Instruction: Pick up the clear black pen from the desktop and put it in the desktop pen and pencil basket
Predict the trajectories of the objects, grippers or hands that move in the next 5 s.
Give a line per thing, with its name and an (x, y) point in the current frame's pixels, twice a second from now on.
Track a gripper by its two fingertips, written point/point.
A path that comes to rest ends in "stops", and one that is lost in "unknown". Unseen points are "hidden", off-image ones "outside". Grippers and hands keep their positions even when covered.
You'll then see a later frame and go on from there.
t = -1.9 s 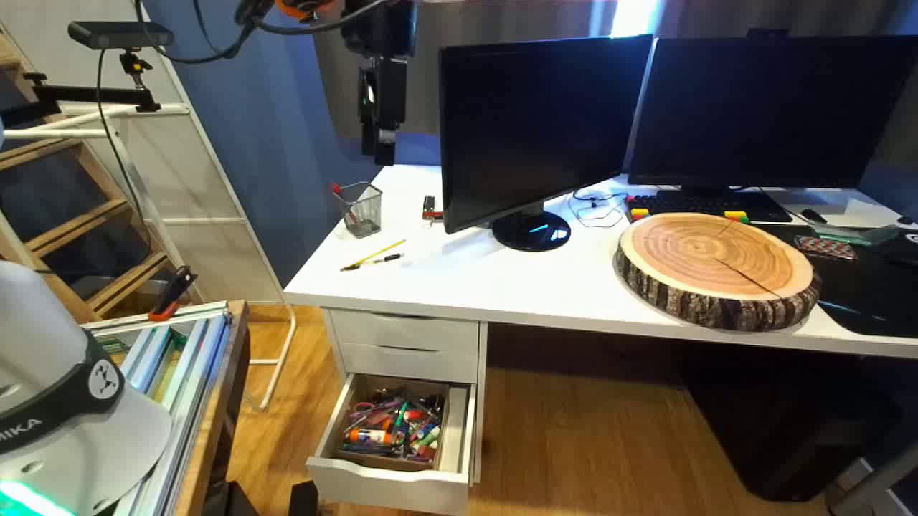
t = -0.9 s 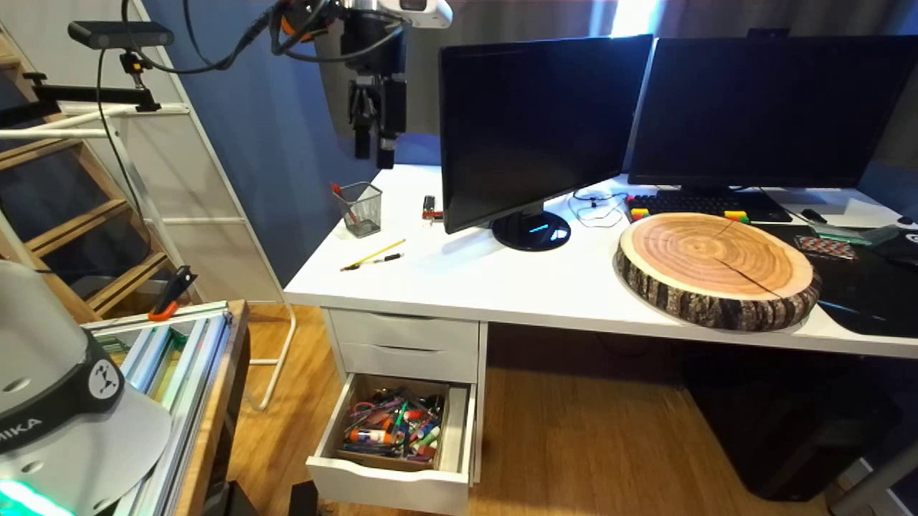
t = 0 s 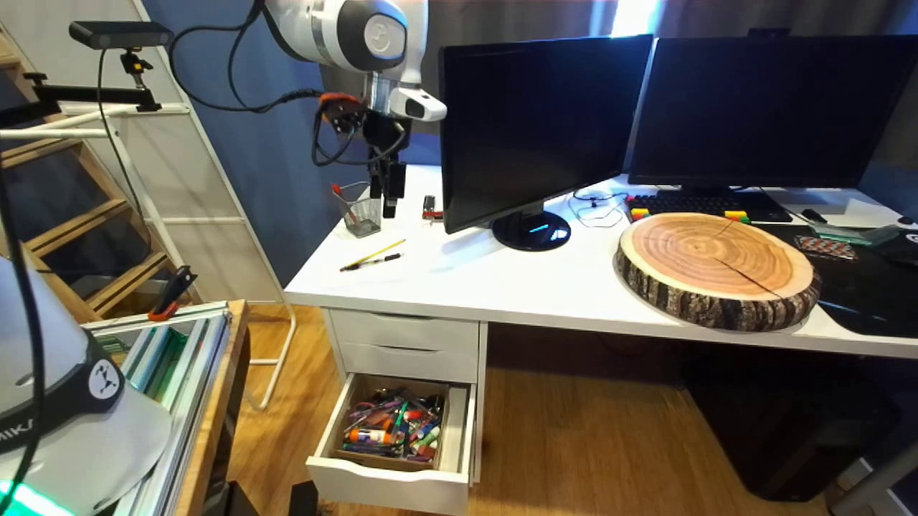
gripper: (390, 217)/(378, 199) (389, 231)/(376, 212) (384, 237)/(369, 217) (377, 246)/(362, 225) (380, 251)/(365, 230) (392, 254)/(378, 234) (394, 259)/(379, 240) (397, 261)/(383, 244) (398, 263)/(388, 250) (397, 260)/(395, 258) (393, 257)/(391, 254)

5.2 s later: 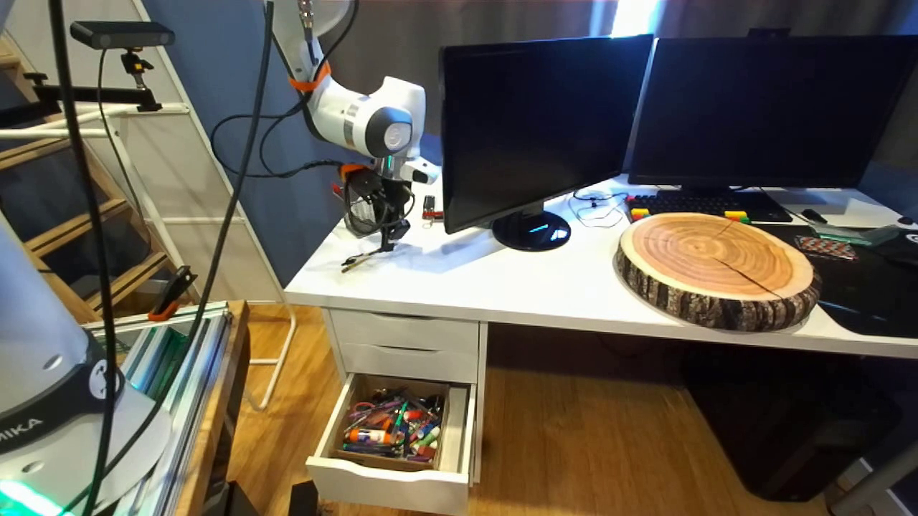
clear black pen: (367, 255) (363, 234) (360, 209) (357, 194) (354, 185) (353, 181) (355, 180) (355, 180) (358, 184) (361, 196) (364, 203)
gripper: (390, 250)/(388, 248) (383, 226)/(380, 224) (377, 196)/(373, 195) (369, 177)/(364, 175) (363, 161)/(358, 160) (363, 158)/(358, 157) (359, 158)/(354, 157) (358, 150)/(352, 149) (361, 156)/(356, 155) (365, 166)/(360, 165) (368, 175)/(364, 174)

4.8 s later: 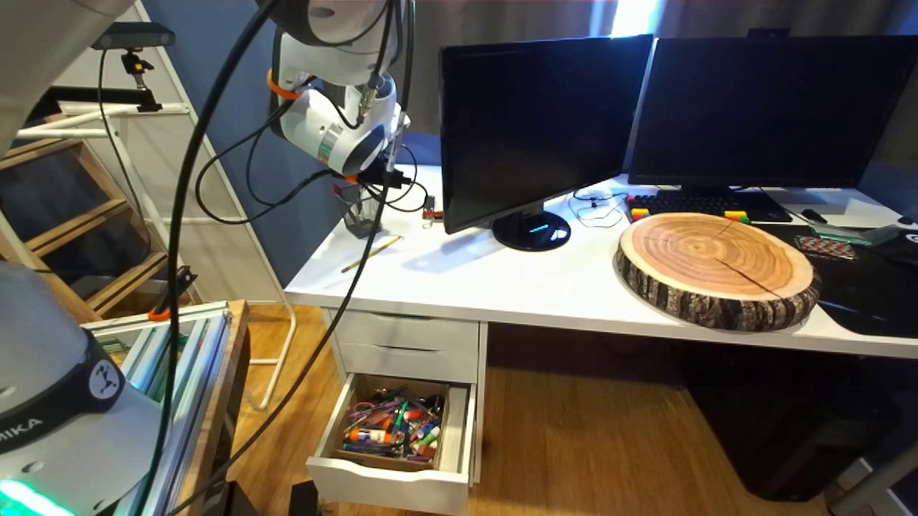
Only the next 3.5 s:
gripper: (367, 171)/(362, 170) (370, 180)/(366, 179) (374, 181)/(365, 179) (382, 181)/(355, 176) (384, 180)/(349, 174) (364, 165)/(327, 157) (330, 143)/(295, 126) (316, 125)/(286, 108)

